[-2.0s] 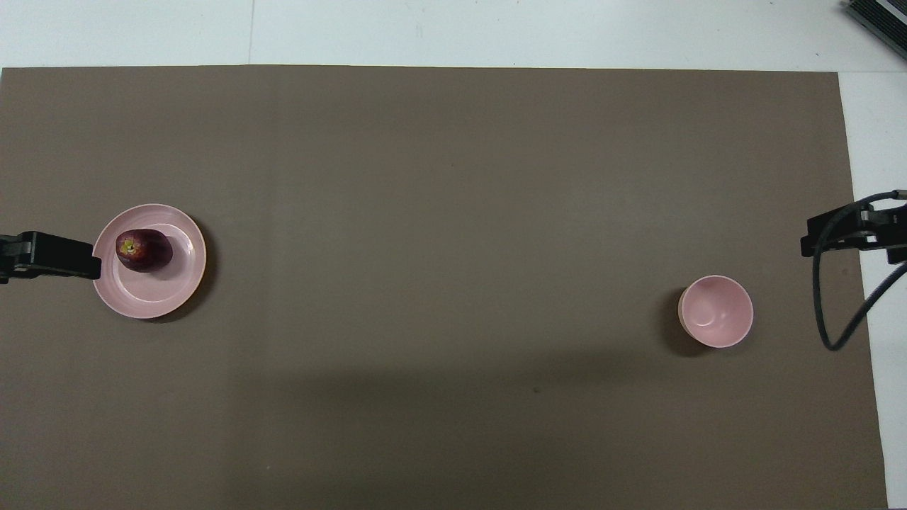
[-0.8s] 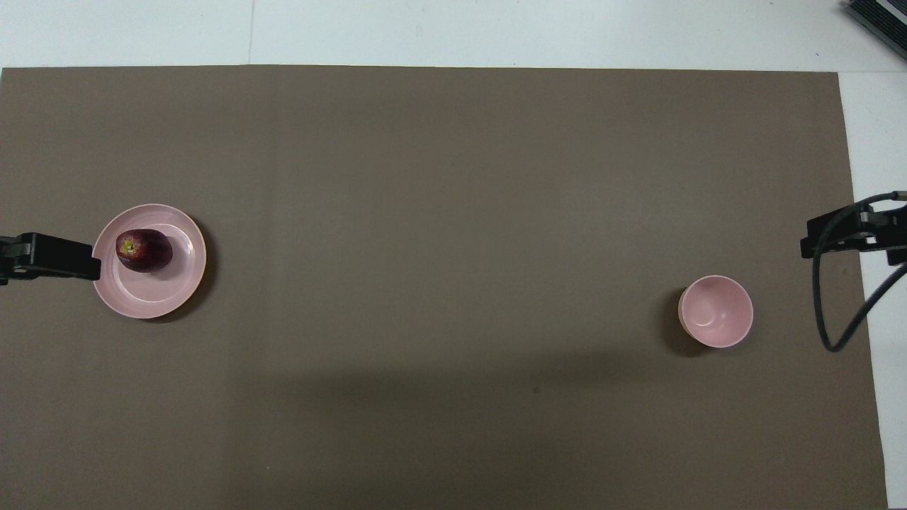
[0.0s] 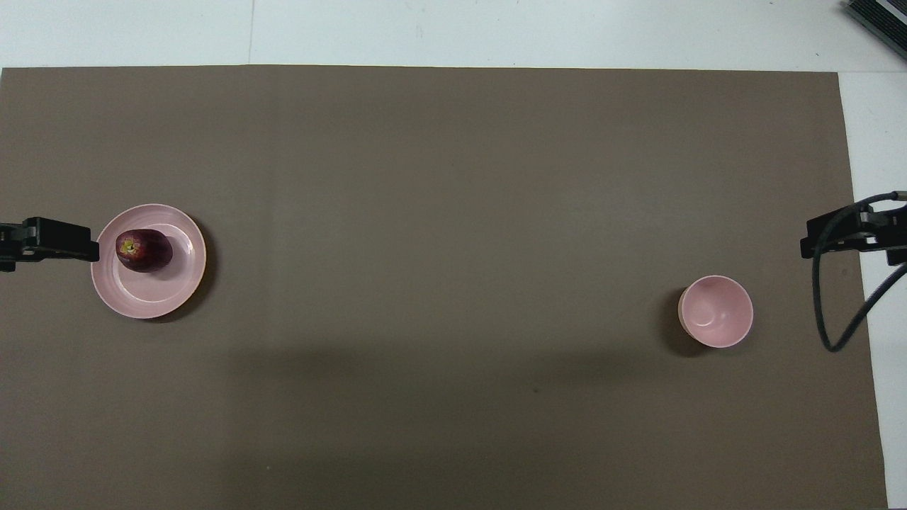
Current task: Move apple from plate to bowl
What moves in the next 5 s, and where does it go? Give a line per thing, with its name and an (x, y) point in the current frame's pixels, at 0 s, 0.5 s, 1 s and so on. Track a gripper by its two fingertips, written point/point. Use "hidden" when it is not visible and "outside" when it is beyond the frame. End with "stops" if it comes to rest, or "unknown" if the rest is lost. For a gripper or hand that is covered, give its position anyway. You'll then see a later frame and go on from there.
dark red apple: (143, 249) (143, 249) (143, 249) (143, 249) (143, 249) (143, 249) (143, 249) (145, 243) (144, 225) (173, 214) (205, 197)
robot's left gripper: (89, 250)/(10, 260) (85, 220)/(20, 233) (138, 223)/(84, 233) (162, 242)/(111, 251) (166, 242)/(116, 252) (168, 246)/(122, 254) (166, 246)/(129, 252) (167, 242)/(131, 248) (163, 219)/(129, 229) (187, 207)/(161, 222) (221, 183)/(203, 203)
robot's right gripper: (890, 256)/(808, 249) (889, 256)/(808, 249) (889, 256)/(807, 250) (886, 256)/(805, 250) (883, 256)/(802, 250) (882, 256)/(800, 250) (881, 256)/(800, 250) (881, 256)/(800, 250) (881, 256)/(800, 250) (881, 256)/(800, 251) (833, 266)/(760, 248)

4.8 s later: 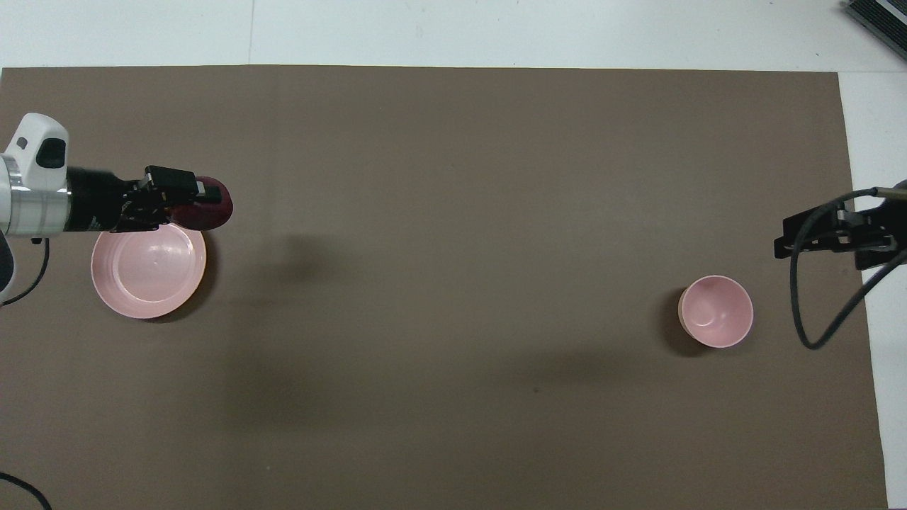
dark red apple: (198, 203) (217, 187) (243, 186) (277, 204) (311, 211) (344, 218) (362, 227) (364, 229) (373, 233) (404, 230) (475, 226)
robot's left gripper: (215, 193)/(194, 212) (223, 160)/(211, 183) (249, 166)/(244, 189) (295, 197)/(293, 216) (357, 205)/(346, 219) (365, 209)/(353, 221) (381, 222)/(367, 232) (381, 224)/(368, 233) (379, 222)/(362, 236) (367, 224)/(345, 241) (324, 234)/(277, 252)
robot's right gripper: (859, 260)/(781, 249) (753, 283)/(690, 246) (592, 276)/(555, 205) (442, 238)/(435, 156) (386, 252)/(387, 170) (383, 270)/(380, 189) (370, 274)/(368, 194) (369, 263)/(367, 199) (370, 269)/(368, 204) (416, 258)/(408, 196) (479, 242)/(451, 189)

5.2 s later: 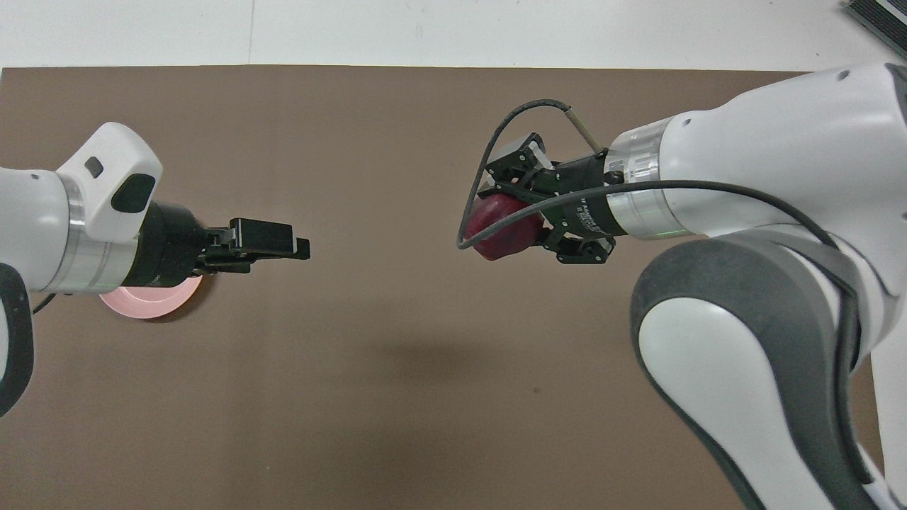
dark red apple: (506, 225) (592, 229) (679, 245) (719, 273) (731, 295) (719, 310) (711, 309) stops
robot's left gripper: (304, 248)/(250, 262) (234, 250)/(165, 256) (137, 258)/(57, 262) (104, 262)/(20, 261) (91, 264)/(6, 267) (83, 264)/outside (74, 263)/outside (81, 259)/outside (85, 256)/(0, 260) (75, 255)/outside (66, 255)/outside
robot's right gripper: (517, 236)/(481, 192) (612, 227)/(564, 198) (707, 239)/(652, 219) (741, 268)/(696, 249) (751, 290)/(709, 274) (740, 307)/(701, 291) (750, 298)/(696, 276) (776, 276)/(715, 261) (835, 251)/(765, 235) (877, 252)/(800, 242) (882, 249)/(803, 244)

